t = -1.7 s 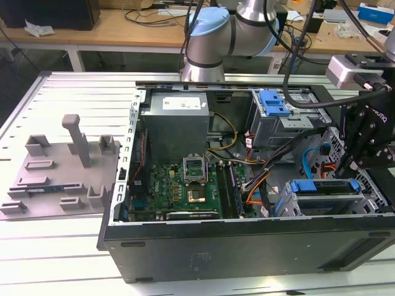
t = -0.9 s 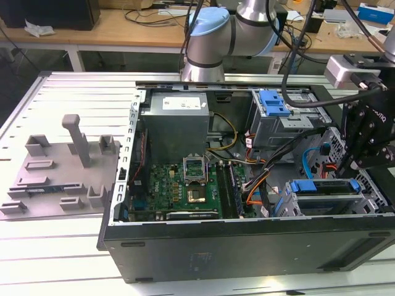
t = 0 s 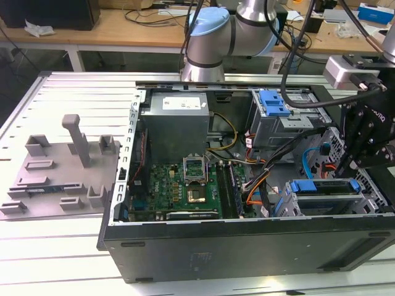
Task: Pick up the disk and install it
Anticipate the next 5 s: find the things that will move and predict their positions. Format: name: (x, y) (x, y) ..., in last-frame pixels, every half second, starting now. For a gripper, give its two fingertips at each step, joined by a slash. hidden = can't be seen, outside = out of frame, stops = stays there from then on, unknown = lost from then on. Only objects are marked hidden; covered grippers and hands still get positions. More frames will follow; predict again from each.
gripper: (345, 171)/(347, 174) (345, 171)/(347, 174) (344, 171)/(346, 174) (344, 172)/(346, 175) (344, 173)/(346, 176) (344, 173)/(346, 177) (343, 174)/(345, 178) (342, 175)/(344, 178) (342, 176)/(344, 179) stops

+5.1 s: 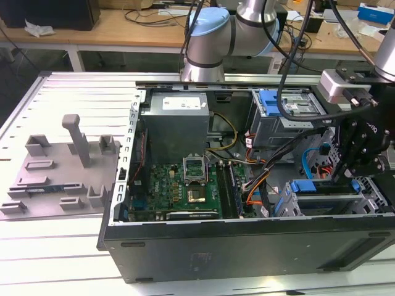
gripper: (340, 178)/(342, 181) (340, 179)/(342, 182) (337, 175)/(344, 187) (338, 168)/(349, 186) (341, 163)/(352, 182) (341, 163)/(352, 182) (341, 163)/(352, 182) (341, 163)/(352, 182) (345, 153)/(358, 170) (344, 141)/(356, 157) (339, 134)/(351, 148)

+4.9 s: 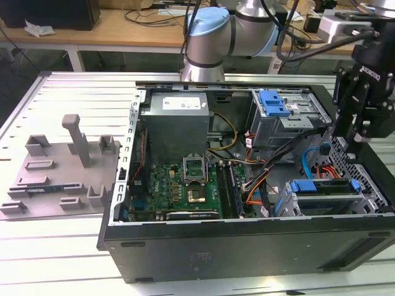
gripper: (339, 135)/(351, 150) (340, 134)/(353, 147) (336, 135)/(348, 147) (330, 138)/(341, 150) (328, 143)/(335, 150) (326, 144)/(332, 150) (324, 143)/(328, 146) (324, 145)/(329, 149) stops

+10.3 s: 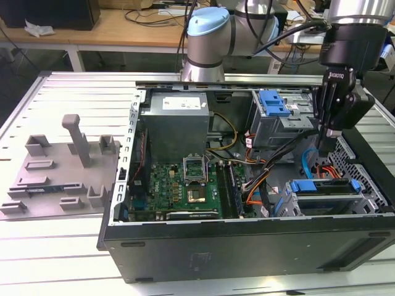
gripper: (324, 148)/(326, 150) (326, 152)/(328, 154) (325, 153)/(327, 155) (324, 153)/(325, 155) (326, 153)/(327, 156) (327, 153)/(329, 156) (325, 152)/(327, 154) (325, 151)/(326, 154) (328, 157)/(329, 160) (332, 164)/(333, 167) (332, 166)/(334, 169)

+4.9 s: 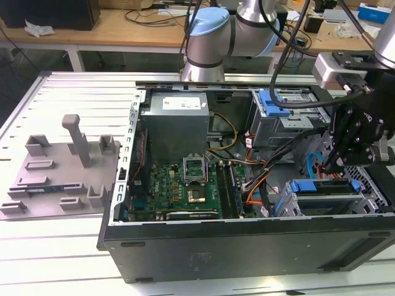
gripper: (332, 166)/(334, 169) (332, 166)/(334, 169) (333, 168)/(334, 171) (333, 170)/(335, 173) (333, 171)/(334, 174) (333, 172)/(334, 175) (333, 173)/(335, 176) stops

